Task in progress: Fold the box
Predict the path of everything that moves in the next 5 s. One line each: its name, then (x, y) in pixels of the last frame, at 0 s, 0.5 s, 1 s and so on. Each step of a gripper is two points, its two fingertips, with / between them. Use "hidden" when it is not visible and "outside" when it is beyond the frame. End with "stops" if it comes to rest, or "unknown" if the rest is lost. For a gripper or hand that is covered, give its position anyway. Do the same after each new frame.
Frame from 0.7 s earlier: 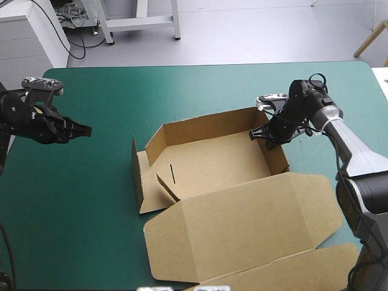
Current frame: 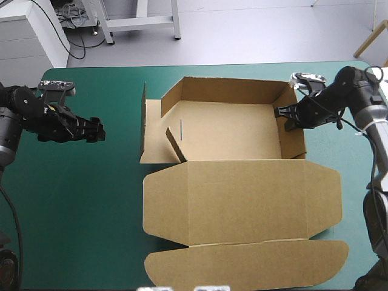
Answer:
brown cardboard box: (239, 185) (226, 175) (205, 176) (180, 185) (180, 190) (193, 194) (206, 198) (210, 201) stops
left gripper: (102, 129)/(102, 137) (123, 117)/(123, 124) (132, 116)/(132, 122) (134, 121)/(134, 126) (140, 129)/(139, 133) (147, 137)/(145, 140) (155, 146)/(151, 147) (159, 149)/(155, 150) (163, 147)/(155, 147) (167, 143)/(153, 140) (160, 134)/(145, 132)
right gripper: (285, 127)/(289, 127) (276, 116)/(280, 116) (254, 117)/(258, 117) (224, 125)/(228, 125) (222, 131)/(226, 131) (236, 137)/(240, 136) (250, 142)/(255, 141) (255, 147)/(259, 146) (252, 146)/(259, 145) (247, 139)/(260, 137) (246, 135)/(261, 133)

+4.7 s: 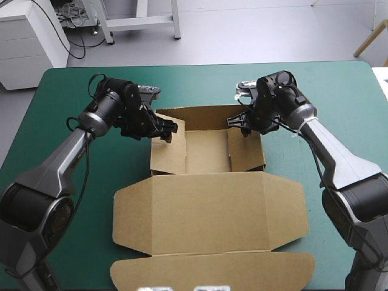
brown cardboard box: (210, 202) (210, 202) (210, 202) (219, 199) (234, 195) (249, 191) (313, 179) (328, 176) stops
left gripper: (169, 141)/(152, 137) (151, 128)/(138, 127) (133, 116)/(124, 118) (118, 146)/(111, 149) (105, 205)/(98, 209) (92, 265)/(86, 268) (88, 279)/(82, 283) stops
right gripper: (245, 136)/(261, 133) (247, 135)/(261, 133) (249, 134)/(262, 132) (258, 133)/(269, 131) (272, 131)/(280, 130) (286, 130)/(291, 129) outside outside outside outside (331, 162)/(341, 160)

